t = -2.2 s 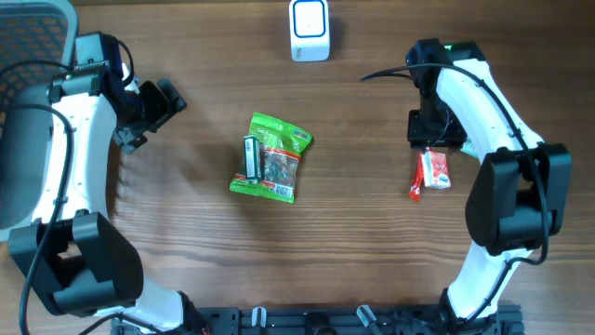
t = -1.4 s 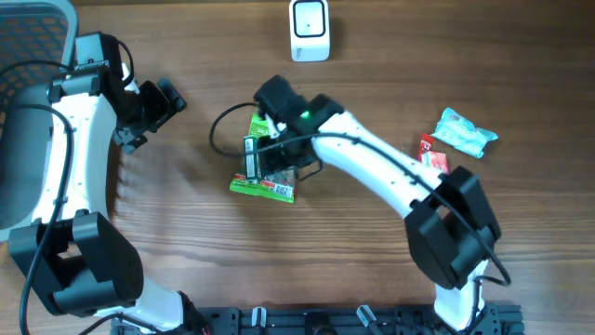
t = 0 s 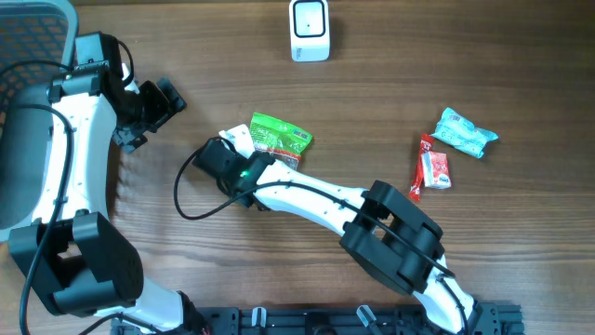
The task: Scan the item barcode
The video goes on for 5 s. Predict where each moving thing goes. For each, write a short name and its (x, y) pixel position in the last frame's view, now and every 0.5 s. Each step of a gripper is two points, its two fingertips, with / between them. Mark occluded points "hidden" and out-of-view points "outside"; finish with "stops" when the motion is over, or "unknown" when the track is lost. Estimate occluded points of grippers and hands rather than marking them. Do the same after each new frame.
small green and white box: hidden hidden hidden hidden (331, 164) (330, 162) (328, 161) hidden hidden hidden (384, 155)
robot's right gripper: (248, 170)/(256, 167) (307, 131)/(315, 130) (330, 164)/(342, 161) (336, 163)/(341, 162) (325, 163)/(342, 157) (322, 167)/(340, 161) (330, 170)/(337, 168) (377, 153)/(385, 151) (384, 165)/(395, 162) (373, 171)/(383, 167) (386, 167)/(392, 164)

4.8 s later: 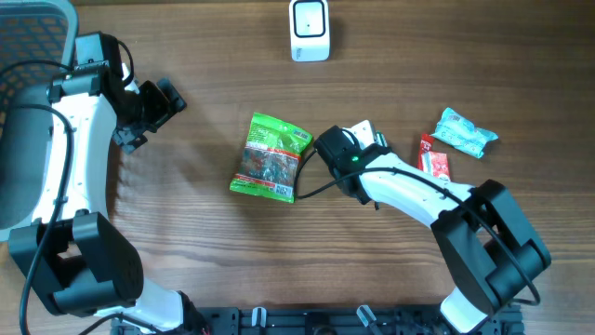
small green and white box: (383, 154) (379, 158) (362, 167) hidden hidden (360, 168) (362, 161) (371, 122) hidden hidden hidden
robot's right gripper: (385, 164)/(390, 162) (377, 171)/(383, 168) (357, 182)/(370, 173) (351, 167)/(383, 152) (357, 181)/(377, 172) (360, 185)/(374, 179) (362, 180)/(372, 176) (373, 141)/(382, 137) (386, 47)/(398, 43) (327, 28)/(334, 21) (324, 23)/(328, 16)

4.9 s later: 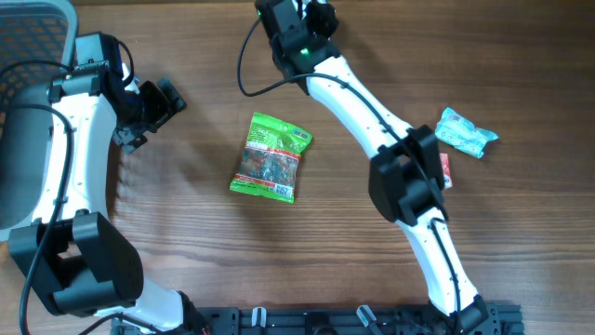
small green and white box: hidden hidden hidden hidden hidden (402, 167) (402, 167) (429, 169) stops
thin red stick sachet: hidden hidden hidden hidden hidden (420, 167) (420, 167) (443, 172) hidden (443, 172) (443, 172)
small red and white packet: (436, 170) (436, 170) (436, 170) (436, 170) (436, 170) (436, 170) (437, 170) (459, 170) hidden hidden hidden
robot's left gripper: (149, 136)/(185, 107) (149, 136)/(185, 107) (149, 136)/(185, 107) (149, 136)/(185, 107) (149, 136)/(185, 107) (149, 136)/(185, 107) (149, 136)/(185, 107) (149, 136)/(185, 107) (149, 136)/(185, 107) (151, 135)/(186, 106) (234, 171)/(234, 171)
robot's right gripper: (324, 15)/(329, 9) (335, 29)/(338, 22) (340, 41)/(344, 34) (394, 90)/(404, 86) (410, 157)/(419, 156) (384, 160)/(417, 158) (371, 161)/(379, 162) (413, 173)/(414, 173) (302, 170)/(322, 165) (322, 166)/(345, 164) (320, 147)/(344, 143)

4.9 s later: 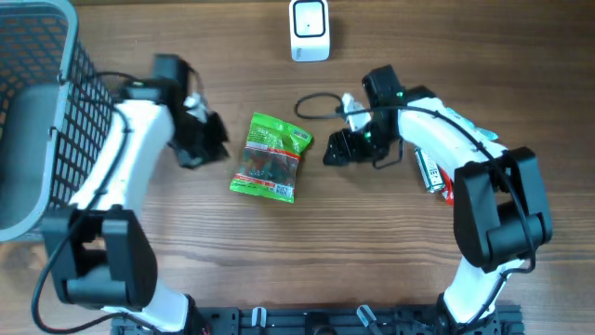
green snack bag: (271, 157) (274, 154) (288, 142) (287, 143) (288, 145) (290, 155) (293, 165) stops
robot's left gripper: (225, 155)/(225, 155) (252, 188)/(252, 188) (253, 168)/(256, 167) (247, 167)/(249, 166) (254, 155)/(255, 154) (258, 156)/(261, 154) (257, 164)/(261, 162) (263, 171)/(263, 171) stops
robot's right gripper: (325, 161)/(348, 158) (289, 133)/(309, 121) (287, 132)/(302, 125) (305, 184)/(314, 182) (288, 157)/(306, 152) (288, 122)/(311, 115) (307, 170)/(322, 167) (303, 172)/(323, 169) (306, 160)/(329, 158) (307, 166)/(334, 167) (283, 167)/(307, 169)

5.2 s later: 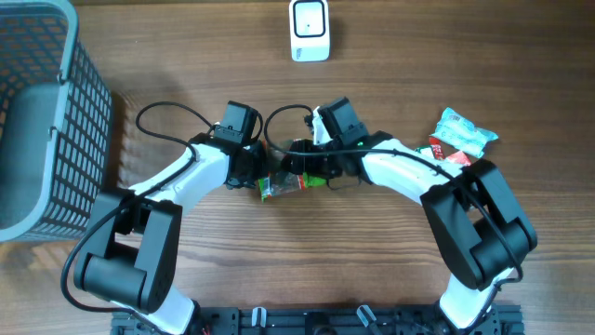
green snack bag: (294, 167) (287, 167) (294, 158) (304, 157) (323, 137) (322, 75) (296, 24) hidden (296, 4) (289, 11) hidden
robot's left gripper: (260, 172)/(264, 170) (259, 171)/(263, 170) (229, 164)/(238, 159) (170, 153)/(198, 132) (163, 148)/(200, 126) stops
robot's right gripper: (282, 165)/(299, 167) (282, 168)/(283, 168) (292, 166)/(292, 166) (312, 163)/(313, 162) (331, 144)/(331, 143) (329, 86)/(330, 85) (291, 30)/(291, 29) outside outside (291, 16)/(291, 15) outside

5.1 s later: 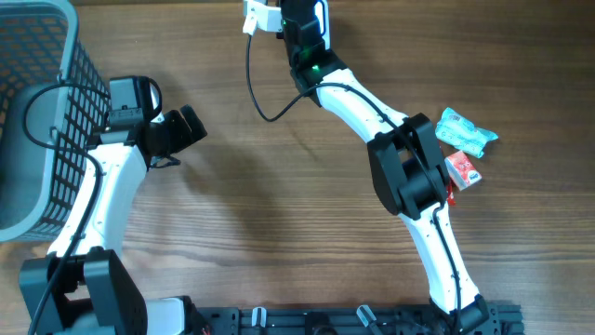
green snack bag: hidden hidden (344, 86) (372, 115) (401, 145) stops
robot's right gripper: outside outside (343, 37)/(344, 36) (395, 137)/(413, 128) (378, 90)/(420, 74) (374, 65)/(417, 50) outside (528, 80)/outside (528, 205)/outside (466, 177)/(545, 165) (428, 167)/(482, 157)

